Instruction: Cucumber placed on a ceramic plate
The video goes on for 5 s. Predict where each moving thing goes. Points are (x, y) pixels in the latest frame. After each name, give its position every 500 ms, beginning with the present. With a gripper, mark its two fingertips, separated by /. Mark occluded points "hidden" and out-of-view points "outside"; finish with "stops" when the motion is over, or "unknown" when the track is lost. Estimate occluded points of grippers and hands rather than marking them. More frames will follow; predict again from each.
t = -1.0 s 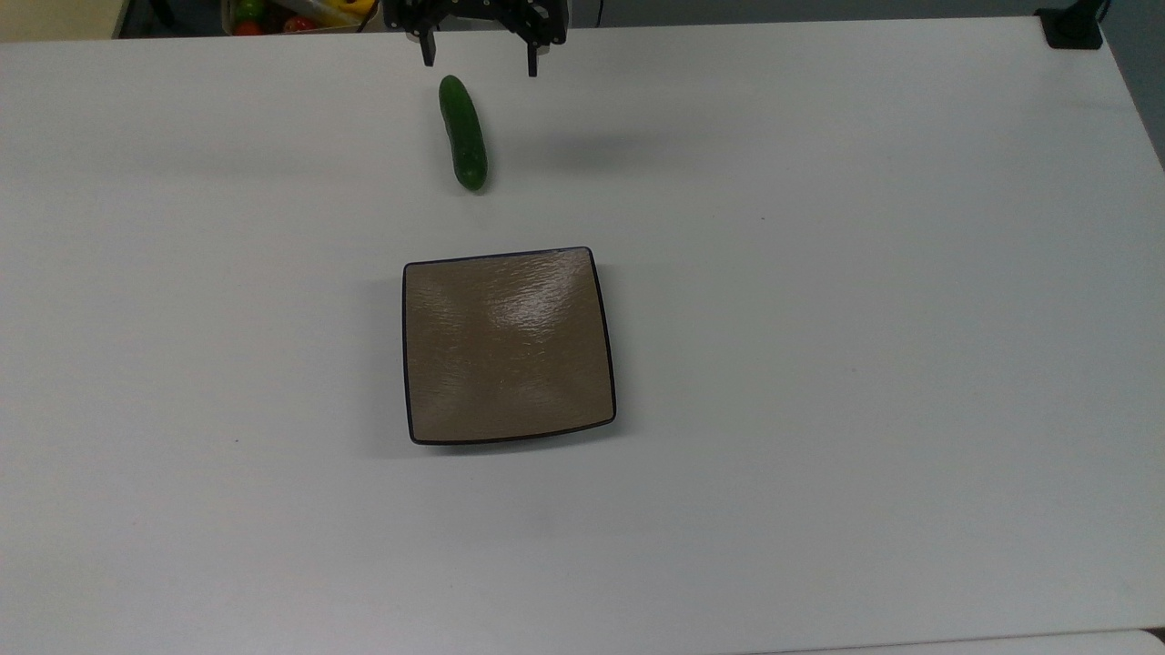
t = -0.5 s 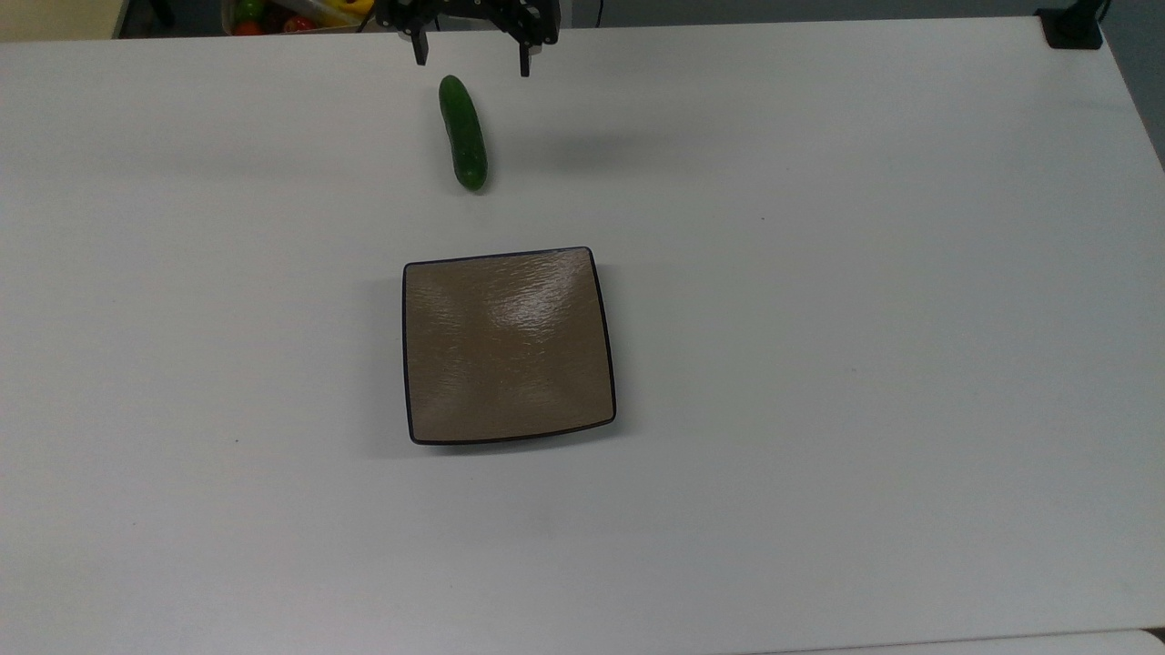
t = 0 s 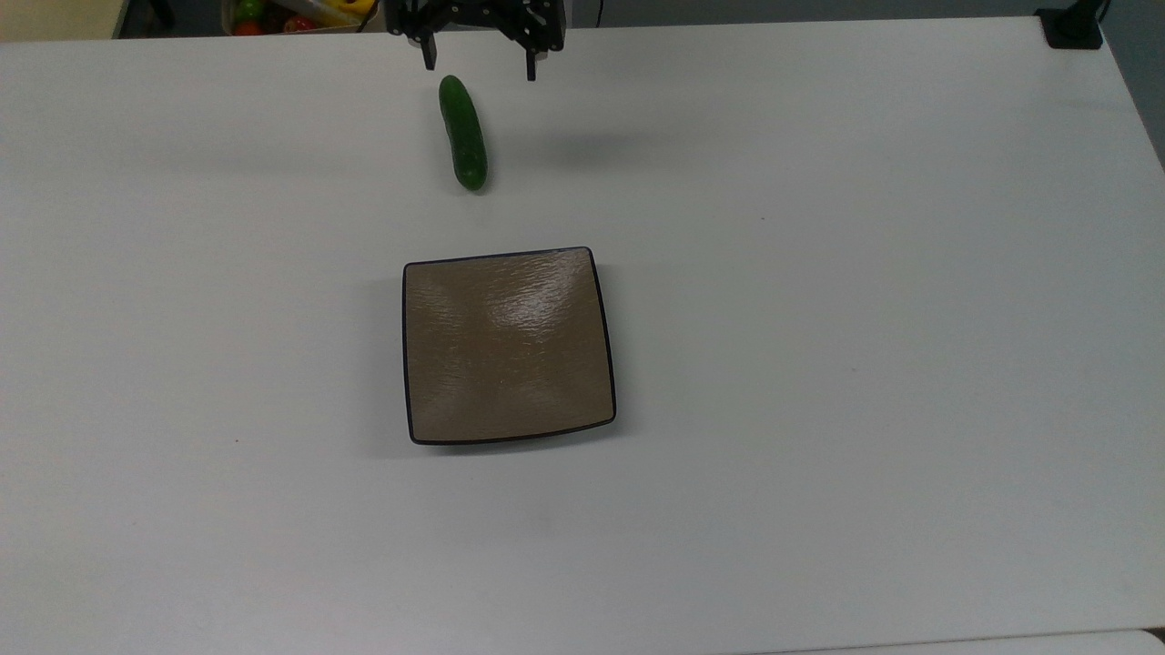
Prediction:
green cucumber: (462, 133) (462, 133) (462, 133) (462, 133) (462, 133) (463, 133) (468, 132) (483, 134) (499, 171) (512, 260) (518, 326)
gripper: (438, 63)/(529, 73) (445, 78)/(527, 83) (453, 93)/(531, 95) (459, 103)/(533, 103) (436, 133)/(506, 133) (451, 137)/(490, 137) (451, 136)/(482, 136) (473, 141)/(508, 141) (480, 173)/(516, 176) (495, 272)/(529, 280) (481, 278)/(549, 294)

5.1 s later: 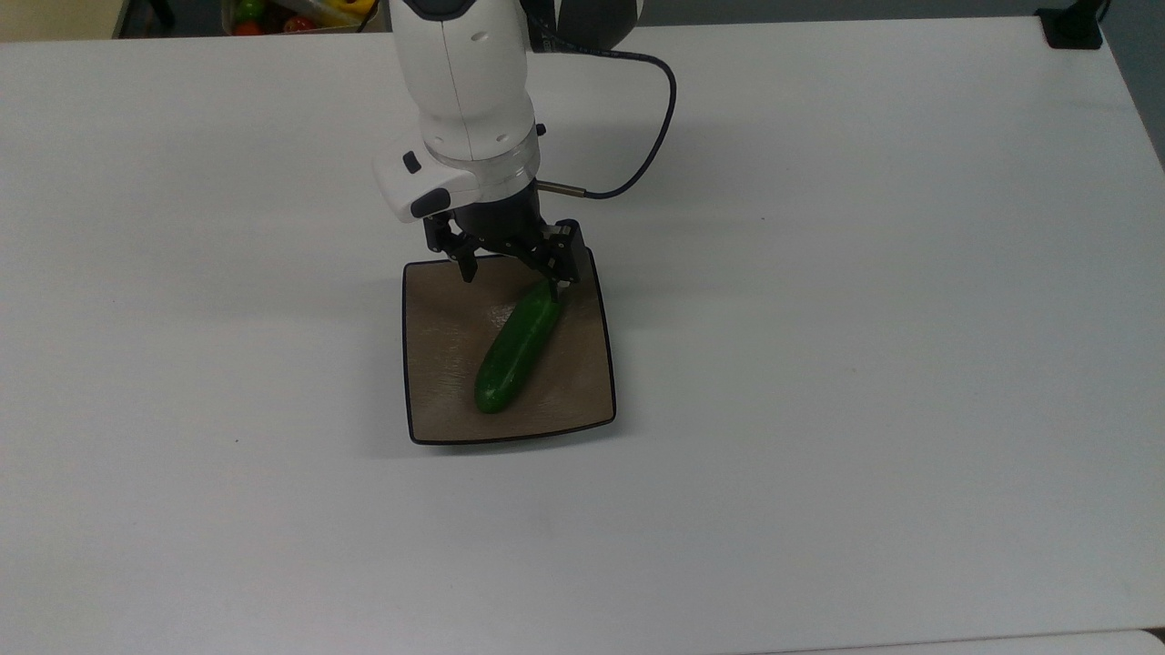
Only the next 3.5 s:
gripper: (475, 274)/(554, 293) (470, 229)/(552, 248) (441, 102)/(533, 114) (446, 86)/(537, 96) (446, 84)/(538, 93) (446, 80)/(537, 88) (445, 78)/(537, 86) (441, 65)/(534, 73)

